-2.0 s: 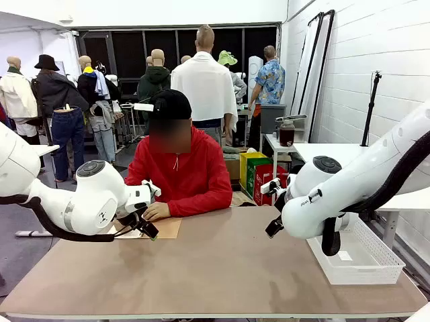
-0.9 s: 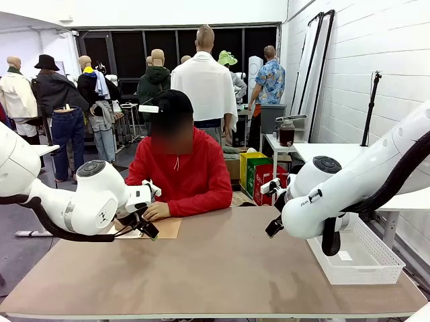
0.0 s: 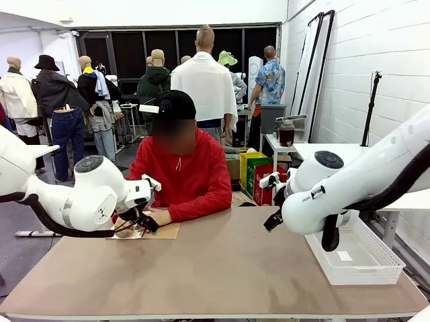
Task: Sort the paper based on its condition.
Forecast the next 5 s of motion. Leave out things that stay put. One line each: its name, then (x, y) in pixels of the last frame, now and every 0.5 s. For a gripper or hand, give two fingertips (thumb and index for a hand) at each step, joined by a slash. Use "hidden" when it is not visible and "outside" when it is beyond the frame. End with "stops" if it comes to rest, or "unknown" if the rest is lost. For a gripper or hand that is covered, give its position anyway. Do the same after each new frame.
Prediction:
left gripper: (153, 235)/(156, 233) (150, 214)/(153, 212) (149, 209)/(153, 207) stops
right gripper: (265, 229)/(268, 231) (265, 210)/(268, 213) (270, 203)/(273, 205) stops
hand on the left: (132, 227)/(132, 231) (134, 227)/(133, 231) (135, 228)/(134, 232) (135, 227)/(134, 231) (134, 227)/(132, 231) (133, 227)/(131, 232) (130, 227)/(128, 232) (128, 227)/(127, 232) (128, 227)/(127, 232) (127, 227)/(125, 232) (125, 227)/(123, 233)

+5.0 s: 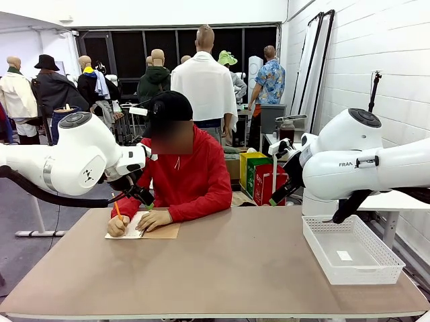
orange pencil: (119, 214) (116, 213) (113, 213) (110, 213) (107, 213) (103, 213) (114, 211) (124, 210) (143, 212) (175, 219) (202, 224)
hand on the left: (125, 227)/(123, 233) (122, 227)/(120, 233) (119, 227)/(117, 232) (116, 228)/(114, 232) (114, 228)/(111, 232) (111, 228)/(108, 233) (117, 221)/(115, 226) (123, 214)/(122, 219) (129, 212)/(127, 219) (134, 220)/(132, 228) (139, 226)/(135, 235)
hand on the right: (144, 217)/(136, 229) (144, 217)/(136, 229) (144, 217)/(136, 229) (144, 217)/(136, 229) (144, 217)/(136, 229) (144, 217)/(136, 229) (146, 213)/(140, 223) (148, 210)/(143, 217) (157, 210)/(156, 217) (179, 217)/(183, 224) (193, 223)/(199, 230)

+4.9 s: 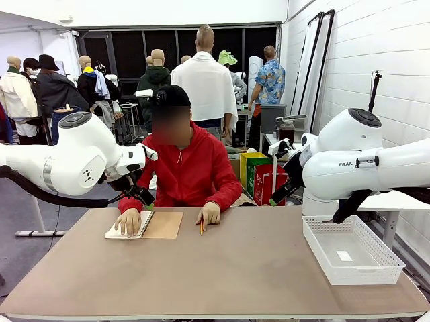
white notebook sheet: (130, 225) (130, 224) (131, 222) (136, 218) (144, 207) (151, 196) (157, 191) (161, 190) (166, 188) (169, 187) (175, 185)
hand on the left: (138, 227)/(135, 235) (142, 225)/(137, 234) (146, 223)/(139, 234) (156, 217)/(149, 226) (162, 202)/(158, 212) (166, 186)/(167, 196) (166, 178)/(167, 187) (164, 175)/(163, 183) (132, 203)/(131, 210) (131, 205)/(129, 214) (141, 200)/(140, 210)
hand on the right: (197, 223)/(204, 229) (177, 223)/(178, 231) (158, 223)/(152, 232) (157, 224)/(150, 233) (157, 224)/(150, 233) (157, 225)/(150, 233) (161, 214)/(158, 220) (169, 196)/(171, 199) (171, 192)/(173, 195) (174, 196)/(179, 199) (183, 194)/(184, 197)

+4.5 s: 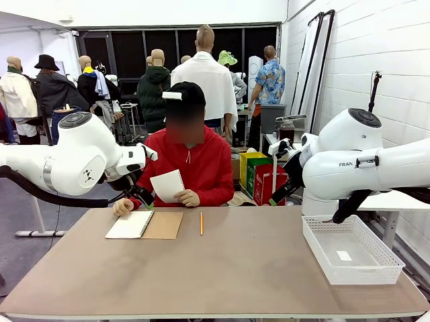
white notebook sheet: (169, 187) (175, 185) (182, 184) (189, 183) (215, 190) (230, 195) (230, 197) (231, 197) (232, 197) stops
right gripper: (270, 203)/(273, 205) (270, 203)/(273, 205) (270, 203)/(273, 205) (270, 203)/(273, 205) (270, 203)/(273, 205) (269, 198)/(271, 201) (263, 186)/(267, 191) (259, 188)/(273, 198) (255, 186)/(273, 202) (250, 186)/(267, 206) (244, 188)/(256, 211)
hand on the left: (131, 205)/(129, 214) (141, 200)/(140, 210) (151, 195)/(150, 205) (161, 189)/(161, 201) (168, 195)/(165, 204) (171, 198)/(167, 206) (171, 199)/(167, 207) (171, 202)/(167, 209) stops
hand on the right: (174, 196)/(179, 199) (183, 194)/(184, 197) (191, 191)/(189, 196) (200, 189)/(194, 194) (219, 190)/(216, 198) (230, 191)/(227, 203) (229, 193)/(227, 204) (229, 193)/(227, 204) (229, 193)/(227, 204) (230, 195)/(228, 206) (231, 197)/(228, 207)

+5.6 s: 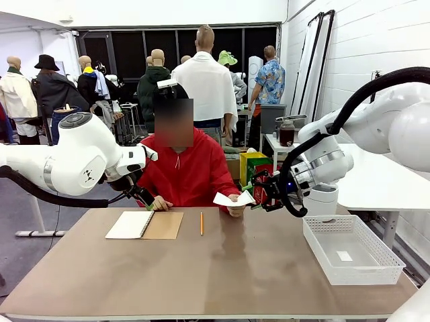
white notebook sheet: (234, 199) (235, 199) (236, 200) (236, 201) (243, 203) (274, 209) (302, 214) (300, 215) (323, 226) (330, 227) (332, 229)
orange pencil: (202, 224) (202, 224) (202, 224) (202, 224) (202, 224) (196, 221) (139, 199) (119, 212) (123, 215) stops
right gripper: (242, 190)/(251, 209) (241, 191)/(250, 205) (243, 197)/(247, 202) (244, 200)/(246, 202) (250, 197)/(251, 199) (279, 199)/(282, 200) (306, 204)/(308, 205) (305, 205)/(307, 206) (327, 215)/(329, 216) (336, 219)/(338, 220) (342, 223)/(344, 224)
hand on the left: (172, 205)/(167, 209) (173, 205)/(167, 209) (173, 205)/(167, 209) (173, 205)/(167, 209) (173, 205)/(167, 209) (171, 204)/(165, 208) (134, 203)/(130, 210) (129, 222)/(130, 227) (133, 227)/(133, 232) stops
hand on the right: (232, 197)/(228, 208) (232, 197)/(228, 208) (233, 198)/(229, 209) (233, 198)/(230, 210) (215, 208)/(220, 218) (193, 213)/(198, 219) (152, 195)/(152, 205) (146, 216)/(139, 231) stops

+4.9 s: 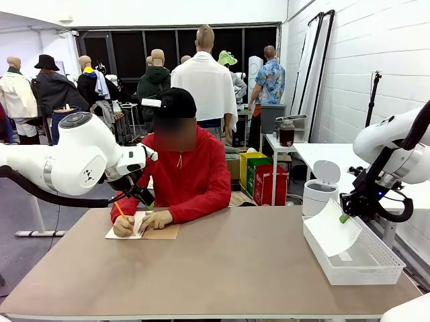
white notebook sheet: (332, 227) (335, 234) (338, 241) (340, 248) (350, 254) (349, 257) (345, 257) (341, 256) stops
orange pencil: (123, 215) (123, 215) (122, 214) (120, 215) (119, 215) (117, 215) (115, 215) (113, 215) (108, 215) (103, 215) (103, 214)
right gripper: (341, 221)/(343, 222) (343, 229)/(345, 229) (345, 236)/(347, 237) (344, 243)/(350, 242) (346, 245)/(372, 244) (344, 242)/(376, 246) (343, 242)/(376, 247) (343, 243)/(376, 247) (341, 236)/(374, 240) (335, 211)/(370, 212) (316, 200)/(343, 201)
hand on the left: (132, 227)/(131, 232) (132, 227)/(130, 232) (131, 227)/(130, 232) (129, 227)/(127, 233) (127, 227)/(125, 232) (125, 227)/(123, 232) (122, 227)/(121, 232) (119, 227)/(118, 232) (114, 227)/(113, 232) (111, 227)/(110, 233) (108, 227)/(107, 232)

